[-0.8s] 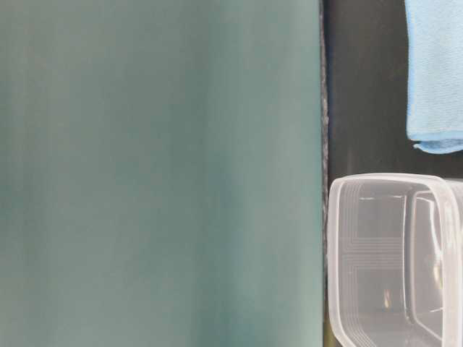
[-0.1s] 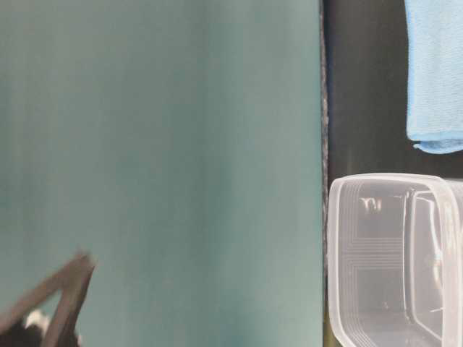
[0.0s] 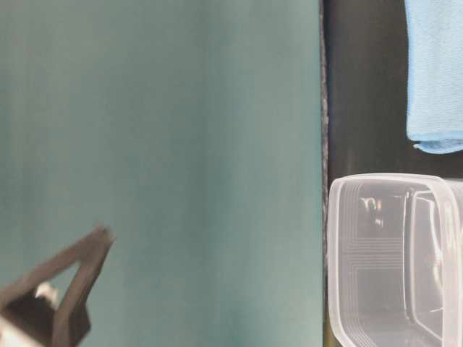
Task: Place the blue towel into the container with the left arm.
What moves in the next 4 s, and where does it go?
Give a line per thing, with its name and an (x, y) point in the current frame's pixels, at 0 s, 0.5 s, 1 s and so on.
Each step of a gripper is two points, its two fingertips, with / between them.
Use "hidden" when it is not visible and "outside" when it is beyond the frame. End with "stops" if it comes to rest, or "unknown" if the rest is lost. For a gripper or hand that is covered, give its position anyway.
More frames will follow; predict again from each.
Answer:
blue towel: (435, 74) (435, 74) (435, 74) (435, 74) (430, 73) (413, 86) (356, 150) (299, 213) (266, 250)
black robot gripper: (104, 229)/(111, 236) (178, 140)/(181, 147) (335, 46)/(334, 53) (446, 34)/(445, 41) (446, 36)/(446, 42) (414, 56)/(414, 59) (344, 140)/(343, 140) (274, 224)/(271, 221) (233, 273)/(230, 267)

